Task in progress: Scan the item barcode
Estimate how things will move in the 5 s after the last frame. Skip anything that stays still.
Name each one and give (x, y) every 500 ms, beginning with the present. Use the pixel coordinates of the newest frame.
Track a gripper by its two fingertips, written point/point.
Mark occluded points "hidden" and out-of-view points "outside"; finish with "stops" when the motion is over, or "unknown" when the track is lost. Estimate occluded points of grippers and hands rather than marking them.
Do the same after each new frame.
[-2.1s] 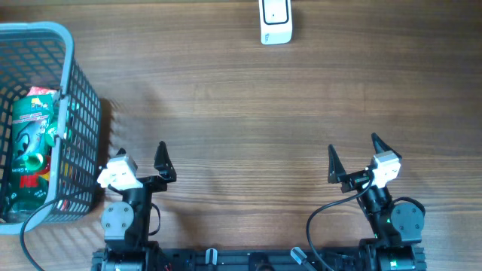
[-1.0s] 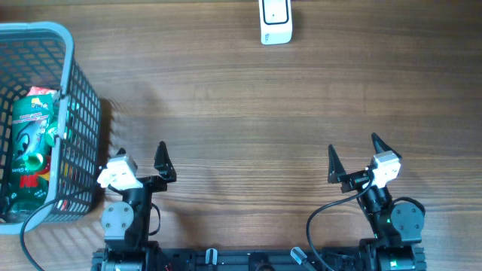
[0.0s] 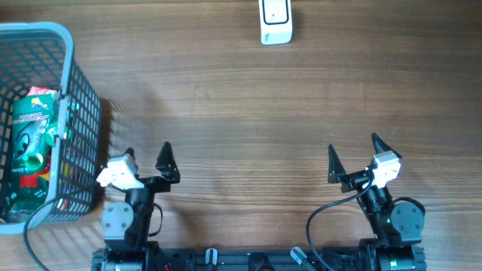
red sauce bottle with green cap: (42, 165) (42, 165) hidden (42, 165) (42, 165) (42, 165) (42, 165) (69, 132) (95, 98) (160, 86) (239, 106)
robot's left gripper: (132, 148)/(167, 143) (142, 142)/(175, 146) (114, 89)/(157, 86) (42, 91)/(87, 58) outside/(3, 112) (27, 187)/(26, 144) (48, 182)/(47, 158) (25, 168)/(25, 153) outside (154, 71)/(169, 65) (237, 90)/(251, 96)

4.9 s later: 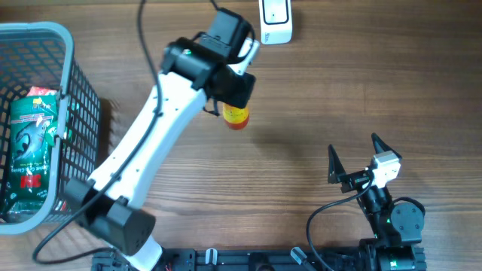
red sauce bottle with green cap: (236, 108) (253, 98) (255, 104) stops
robot's left gripper: (232, 89)/(246, 95) (247, 80)/(262, 83) (249, 89)/(267, 93) (248, 87)/(269, 91) (238, 72)/(278, 78) (161, 37)/(213, 31) outside/(18, 52) outside (9, 179)/(32, 142) (28, 177)/(64, 156) (35, 171)/(74, 163)

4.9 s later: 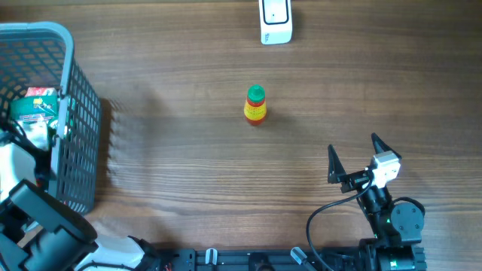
green gloves packet: (31, 154) (29, 156) hidden (110, 81) (140, 108) (188, 139) (227, 146) (236, 145) (221, 148) stops
robot's left gripper: (35, 172)/(74, 163) (27, 177)/(43, 172) outside (54, 91)/(54, 91) (169, 145)/(169, 145) (188, 162)/(189, 161) (227, 165)/(228, 165) (238, 162)/(238, 162) (220, 150)/(229, 145) (209, 100)/(242, 90) (107, 68)/(155, 52)

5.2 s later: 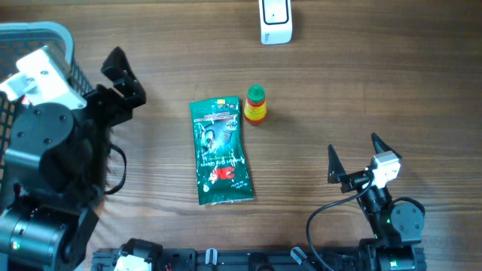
small jar with green lid: hidden hidden hidden (61, 128) (61, 128) (61, 128) (61, 128) (49, 121) (70, 91) (147, 85) (243, 113)
robot's left gripper: (70, 75)/(121, 53) (21, 101)/(70, 66) outside (28, 151)/(43, 112) (51, 149)/(62, 113) (32, 136)/(41, 96) (65, 149)/(76, 115) (69, 148)/(77, 125) (15, 96)/(21, 65) (195, 66)/(220, 51) (310, 122)/(337, 123)

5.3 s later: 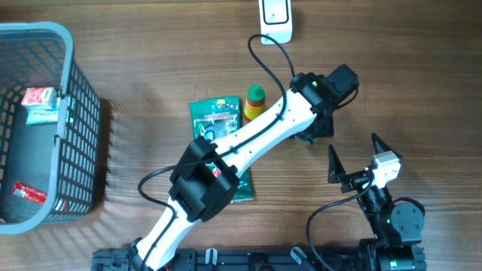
small jar with green lid: (307, 132) (298, 129) stops
red stick sachet: (41, 197) (41, 197) hidden hidden hidden (41, 199) (41, 201) hidden (68, 179) (134, 136) (209, 126)
grey plastic basket: (41, 126) (41, 126) (41, 126) (41, 126) (41, 126) (41, 129) (41, 134) stops
robot's left gripper: (297, 131)/(322, 130) (285, 129)/(314, 127) (285, 107)/(322, 101) (132, 69)/(184, 43) outside (22, 206)/(26, 170) (45, 225)/(53, 188) (46, 213)/(50, 194) (44, 186)/(44, 186) (27, 59)/(27, 59) (207, 133)/(207, 133)

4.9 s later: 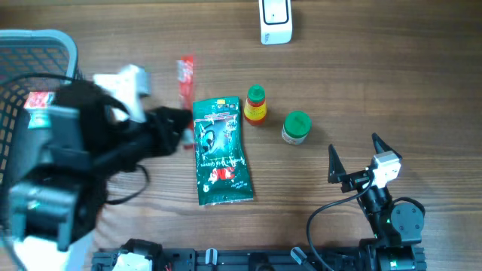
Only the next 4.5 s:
red stick sachet: (186, 102) (266, 157) (263, 167) stops
small red and white pack: (42, 102) (42, 102) (42, 102) (42, 102) (42, 102) (42, 102) (38, 99) (16, 88) (128, 108) (265, 137)
robot's left gripper: (189, 115)/(189, 115) (266, 162)/(267, 162) (259, 178)/(286, 156) (176, 104)/(217, 87) outside/(3, 60) (26, 105)/(30, 82) (41, 109)/(43, 93) (3, 84)/(4, 82) (150, 111)/(151, 110) (264, 135)/(265, 134)

